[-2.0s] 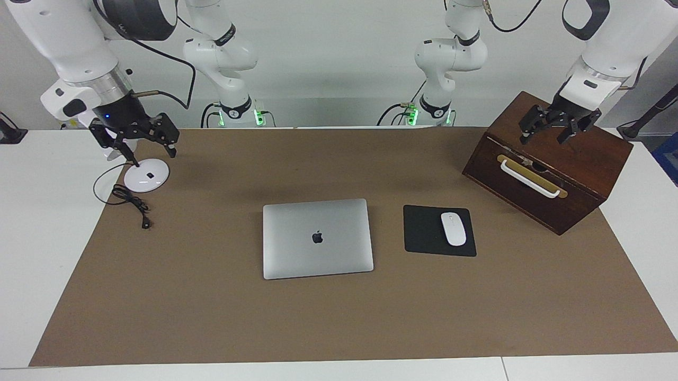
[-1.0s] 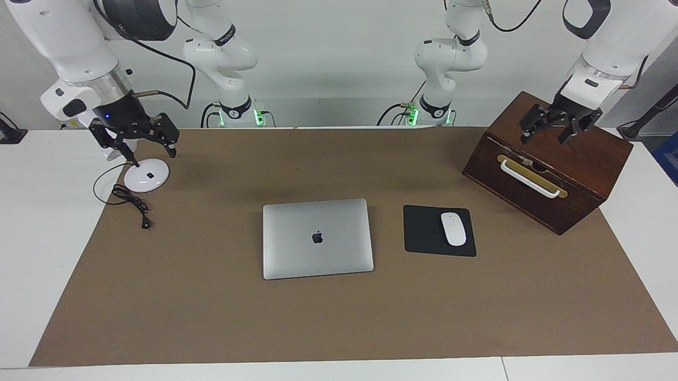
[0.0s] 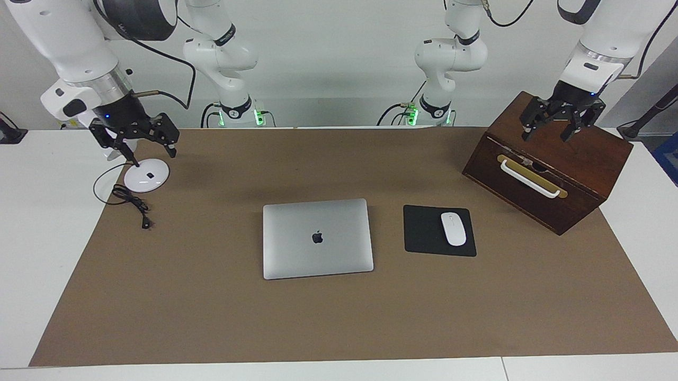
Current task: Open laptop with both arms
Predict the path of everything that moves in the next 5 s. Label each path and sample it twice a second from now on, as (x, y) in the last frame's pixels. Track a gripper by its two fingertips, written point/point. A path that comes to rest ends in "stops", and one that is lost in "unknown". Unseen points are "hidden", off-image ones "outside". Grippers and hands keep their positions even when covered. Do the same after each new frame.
robot's left gripper: (528, 138)/(564, 137) (528, 150)/(538, 150) (517, 157)/(517, 157) (487, 167)/(487, 167) (456, 167)/(456, 167) (427, 169)/(427, 169) (407, 174)/(407, 174) (393, 183)/(394, 183) (384, 189)/(384, 189) (381, 193)/(381, 193) (377, 195)/(377, 195)
robot's right gripper: (132, 158)/(172, 155) (132, 158)/(172, 155) (132, 158)/(172, 155) (132, 158)/(172, 155) (132, 158)/(172, 155) (128, 157)/(168, 155) (210, 154)/(242, 160) (280, 165)/(302, 173) (308, 163)/(325, 171) (320, 190)/(334, 198) (328, 199)/(340, 206)

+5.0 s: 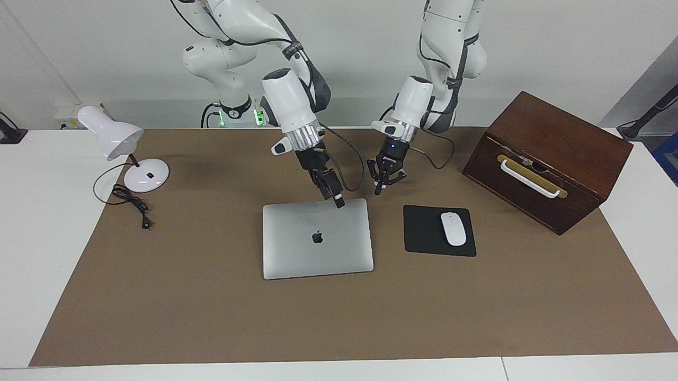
robot's left gripper: (377, 195)/(377, 195) (374, 200)/(374, 200) (368, 203)/(368, 203) (361, 200)/(361, 200) (359, 204)/(359, 204) (359, 206)/(359, 206) (357, 210)/(357, 210) stops
robot's right gripper: (328, 199)/(340, 206) (331, 190)/(341, 199) (323, 178)/(332, 187) (300, 188)/(308, 198) (303, 189)/(311, 198) (304, 189)/(312, 199) (304, 189)/(312, 199) (304, 190)/(312, 200) (302, 195)/(310, 206) (304, 195)/(312, 206) (307, 201)/(315, 212)

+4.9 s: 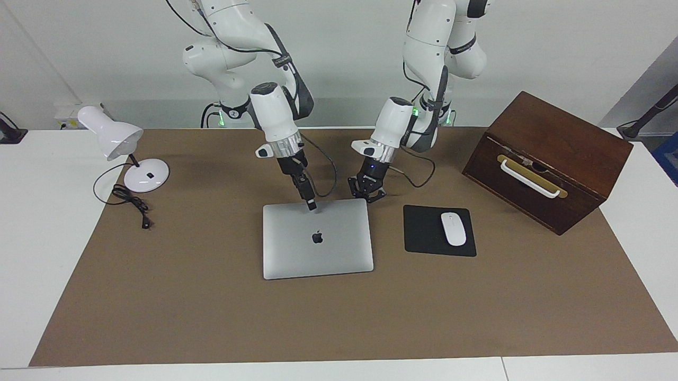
robot's right gripper: (306, 200)/(314, 211) (315, 202)/(322, 212) (319, 207)/(326, 218) (315, 211)/(323, 222) (313, 213)/(321, 225) (311, 214)/(320, 227) (312, 219)/(322, 233) (314, 223)/(324, 238) (315, 223)/(325, 238) (312, 224)/(324, 241) (306, 223)/(318, 242)

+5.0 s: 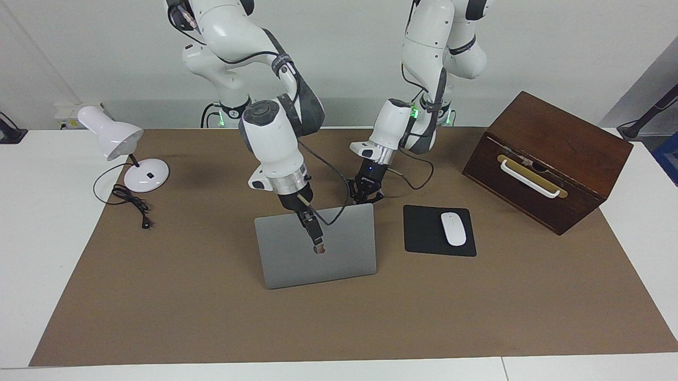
robot's right gripper: (306, 223)/(318, 242) (302, 225)/(314, 245) (297, 227)/(310, 247) (294, 231)/(307, 252) (292, 238)/(306, 259) (293, 247)/(307, 268) (288, 237)/(304, 258) (276, 223)/(293, 245) (258, 200)/(280, 219) (222, 183)/(248, 197) (165, 167)/(199, 175)

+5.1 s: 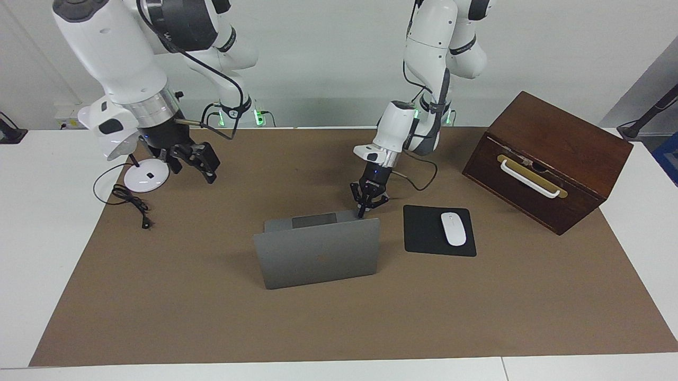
robot's left gripper: (360, 215)/(360, 215) (366, 206)/(366, 206) (381, 196)/(381, 196) (410, 187)/(410, 187) (446, 174)/(446, 174) (487, 162)/(488, 162) (531, 145)/(531, 145) (542, 134)/(563, 138) (540, 129)/(576, 132) (533, 125)/(569, 124) (532, 133)/(567, 130)
robot's right gripper: (156, 166)/(191, 172) (130, 180)/(169, 182) (131, 195)/(170, 197) (142, 184)/(177, 188) (138, 173)/(173, 177) (125, 164)/(161, 168) (122, 153)/(157, 157) (124, 152)/(161, 154) (124, 149)/(163, 150) (128, 149)/(167, 150) (132, 161)/(170, 161)

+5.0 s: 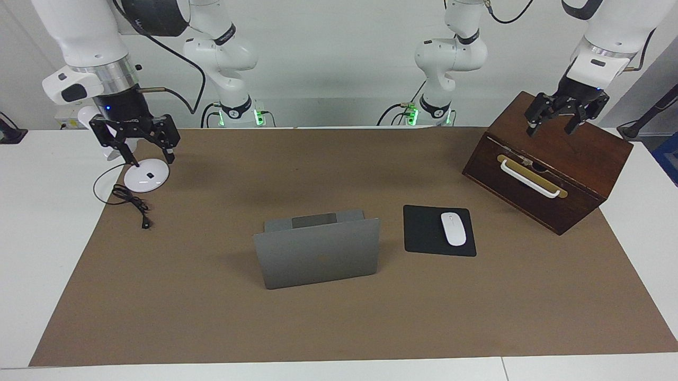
robot's left gripper: (533, 133)/(568, 131) (530, 139)/(566, 136) (523, 143)/(558, 140) stops
robot's right gripper: (131, 161)/(170, 161) (130, 162)/(168, 162) (127, 161)/(166, 161) (126, 161)/(165, 162) (123, 161)/(161, 162) (122, 161)/(161, 162) (118, 160)/(156, 162) (122, 158)/(160, 159) (124, 157)/(162, 159) (123, 156)/(164, 158) (127, 158)/(167, 160)

